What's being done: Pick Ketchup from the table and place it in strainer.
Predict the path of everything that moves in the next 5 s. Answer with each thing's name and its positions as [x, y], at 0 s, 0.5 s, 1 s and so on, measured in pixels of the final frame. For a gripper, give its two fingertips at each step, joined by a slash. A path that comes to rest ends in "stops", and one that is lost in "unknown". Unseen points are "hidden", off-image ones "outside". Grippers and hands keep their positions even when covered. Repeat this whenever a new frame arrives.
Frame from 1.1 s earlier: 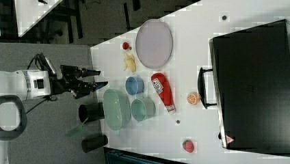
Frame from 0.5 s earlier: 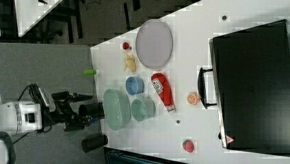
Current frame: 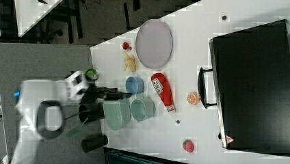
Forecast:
red ketchup bottle: [163, 92] [163, 92] [163, 92] [162, 90] [160, 88] [139, 87] [109, 88] [90, 93] [97, 107] [107, 107] [115, 106]
black robot gripper: [118, 90]/[132, 95] [132, 90]/[144, 93] [145, 89]/[157, 92] [154, 89]/[165, 91] [158, 90]/[168, 91] [140, 90]/[149, 91] [111, 91]/[120, 91] [92, 96]/[100, 96] [99, 110]/[106, 111] [107, 109]/[113, 110] [108, 104]/[114, 105]

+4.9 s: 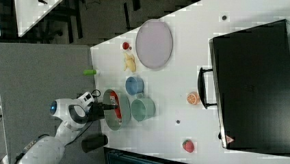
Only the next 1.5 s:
black robot gripper: [112, 106]/[118, 107] [95, 96]/[104, 100] [99, 91]/[108, 102] [103, 86]/[111, 105]

